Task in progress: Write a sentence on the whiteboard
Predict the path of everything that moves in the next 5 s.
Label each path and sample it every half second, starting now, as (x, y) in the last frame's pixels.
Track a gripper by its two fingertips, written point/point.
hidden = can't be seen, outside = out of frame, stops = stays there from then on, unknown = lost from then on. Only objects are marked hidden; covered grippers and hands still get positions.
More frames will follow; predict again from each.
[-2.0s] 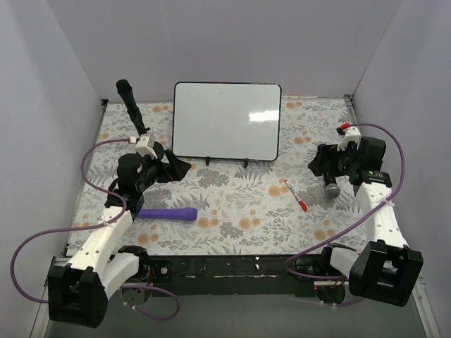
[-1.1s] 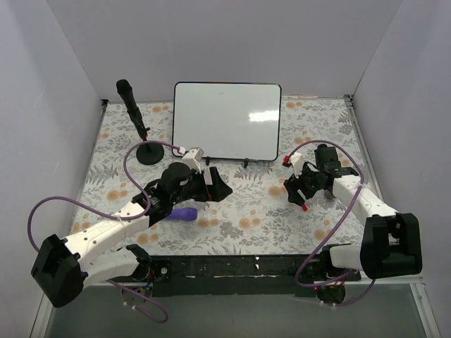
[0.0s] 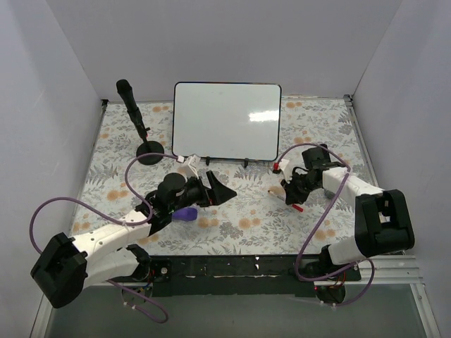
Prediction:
white marker pen: (283, 199) (264, 204) (260, 207) (259, 206) (258, 206) (257, 206) (254, 204) (250, 204) (249, 206) stops
red marker cap: (297, 207) (279, 208) (275, 210) (273, 210) (273, 211) (271, 211) (270, 209) (266, 206) (265, 209) stops
robot's left gripper: (222, 195)/(236, 193) (235, 202)/(246, 198) (248, 202)/(255, 200) (252, 205)/(258, 205) (254, 204)/(258, 204) (255, 205)/(257, 204) (252, 203)/(253, 203) (248, 202)/(249, 203) stops
robot's right gripper: (287, 201)/(287, 201) (266, 204)/(266, 204) (262, 207)/(262, 207) (261, 207)/(261, 207) (260, 207)/(259, 207) (259, 207)/(259, 207) (261, 212)/(259, 202) (262, 211)/(262, 206) (261, 212)/(260, 207) (259, 214)/(257, 209) (252, 211)/(251, 210)

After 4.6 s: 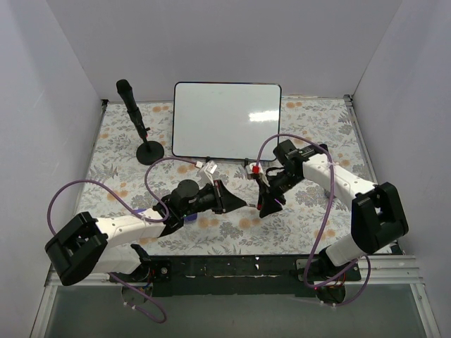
robot's right gripper: (259, 216)/(256, 209) (251, 213)/(251, 211) stops

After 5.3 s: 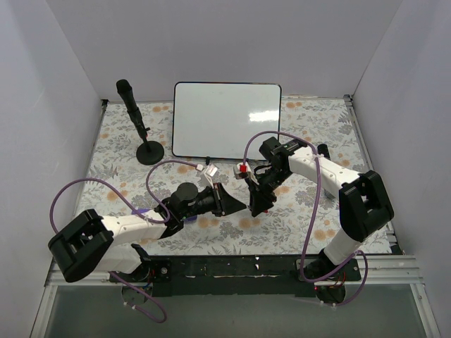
white marker pen: (247, 207) (242, 207) (232, 200) (196, 164) (198, 177) (198, 178) (201, 173) (200, 168) stops
red marker cap: (262, 211) (257, 209) (258, 210) (272, 205) (287, 188) stops
robot's left gripper: (245, 206)/(246, 206) (239, 206)/(240, 206) (235, 205)/(236, 206) (193, 166)/(194, 166) (194, 176)/(195, 177) (193, 178)/(194, 178) (195, 172)/(196, 172) (195, 166)/(196, 165) stops
robot's right gripper: (251, 215)/(249, 210) (255, 216)/(253, 210) (250, 214)/(250, 213) (270, 209)/(270, 208) (285, 191)/(287, 189) (288, 183)/(294, 177) (290, 140)/(295, 133) (280, 126)/(285, 123) (268, 119)/(269, 118) (260, 120)/(260, 120) (261, 118)/(262, 118)

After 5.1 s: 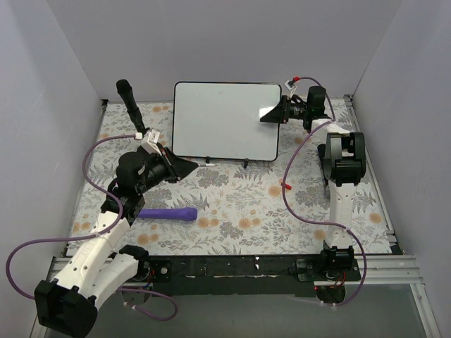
white marker pen: (201, 165) (201, 165) (201, 165) (200, 165) (199, 163) (194, 164) (193, 168) (195, 171) (193, 173) (189, 173) (188, 173)
black-framed whiteboard: (226, 121) (226, 121) (224, 122) (230, 113) (236, 117) (246, 137) (255, 151) (257, 159) (257, 162) stops
robot's left gripper: (196, 164)/(197, 164) (196, 164)/(197, 164) (196, 164)/(197, 164) (195, 164)/(196, 164) (192, 162)/(193, 162) (184, 164)/(185, 164) (185, 170)/(186, 170) (188, 173)/(189, 174) (186, 176)/(187, 176) (183, 175)/(184, 176) (181, 174)/(182, 174)
robot's right gripper: (261, 119)/(263, 119) (266, 119)/(268, 119) (260, 121)/(260, 121) (268, 114)/(269, 114) (279, 113)/(279, 113) (289, 135)/(289, 134) (296, 156)/(296, 156) (299, 164)/(299, 163) (300, 167)/(300, 167) stops

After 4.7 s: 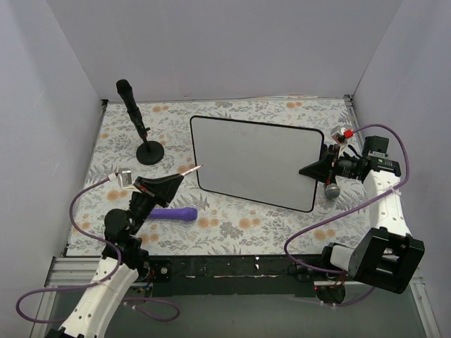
black-framed whiteboard: (256, 163) (256, 163) (256, 164) (256, 165) (256, 166) (254, 163) (252, 159) (250, 158) (248, 161) stops

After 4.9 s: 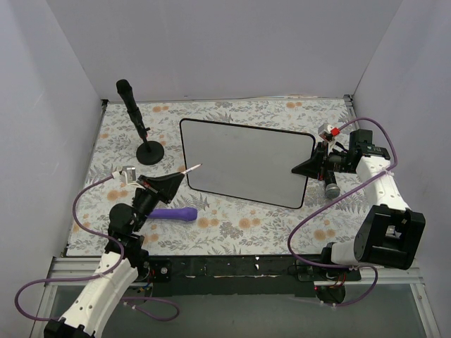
white marker pen: (187, 170) (185, 170) (184, 170) (186, 168) (185, 165) (179, 161) (179, 159) (180, 158) (181, 157) (182, 157) (187, 160)
robot's left gripper: (181, 173)/(182, 173) (179, 173)/(180, 173) (178, 172)/(179, 172) (179, 171)/(179, 171) (179, 167)/(180, 167) (174, 162)/(175, 162) (175, 159)/(176, 159) (176, 159)/(177, 159) (177, 159)/(178, 159) (178, 159)/(179, 159) (183, 161)/(184, 161)

